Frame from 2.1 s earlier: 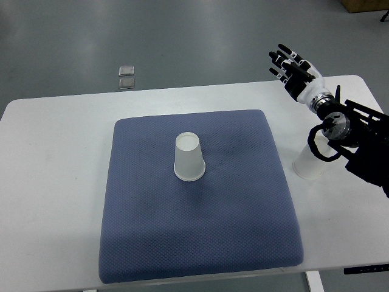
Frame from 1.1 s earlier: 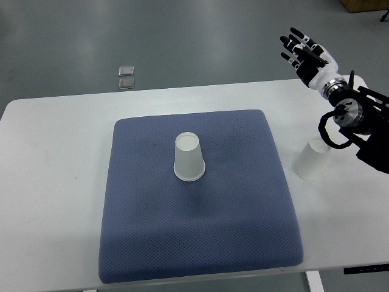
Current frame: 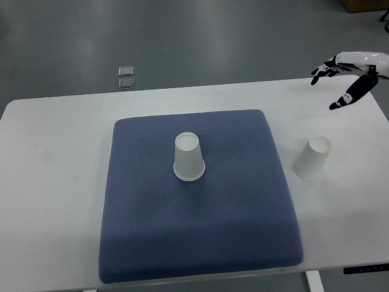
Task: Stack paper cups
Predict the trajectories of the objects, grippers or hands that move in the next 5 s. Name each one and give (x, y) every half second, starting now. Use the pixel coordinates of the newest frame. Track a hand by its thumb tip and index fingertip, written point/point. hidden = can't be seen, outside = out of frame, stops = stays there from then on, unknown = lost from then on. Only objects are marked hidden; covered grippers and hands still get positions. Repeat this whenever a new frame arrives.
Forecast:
black and white robot hand: (330, 108)/(312, 84) (332, 139)/(308, 120) (326, 150)/(305, 135) (324, 151)/(305, 139) (329, 152)/(306, 137) (331, 159)/(307, 143) (330, 163)/(306, 148) (328, 168)/(305, 152) (326, 169)/(303, 154) (325, 171)/(302, 155) (321, 172)/(299, 156)

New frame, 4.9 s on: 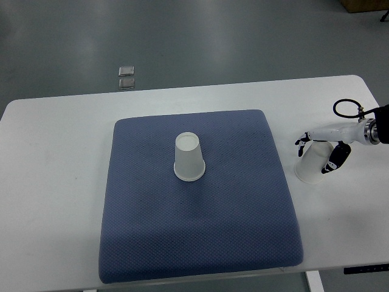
white paper cup: (314, 162) (313, 162) (312, 162) (312, 150) (295, 101) (230, 104) (194, 116) (188, 125) (189, 128) (191, 134) (191, 140)
black and white robot hand: (322, 172)/(300, 156) (318, 173)/(298, 159) (312, 171)/(297, 159) (312, 159)/(297, 147) (296, 110)/(278, 99) (234, 114)/(211, 106) (198, 126)/(174, 121) (192, 135)/(168, 131) (192, 139)/(169, 133) (193, 144)/(171, 138) (205, 131)/(181, 123)

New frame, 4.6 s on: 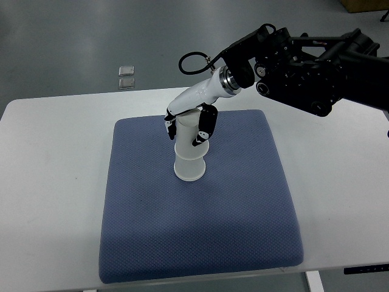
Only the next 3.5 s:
white paper cup: (191, 135) (190, 141) (190, 148) (190, 154) stops
black and white robot hand: (193, 145)/(171, 139) (208, 128)/(184, 119) (223, 111)/(196, 99) (237, 94)/(209, 79) (240, 32)/(236, 3) (262, 43)/(270, 20) (273, 49)/(284, 36) (272, 56)/(283, 44)

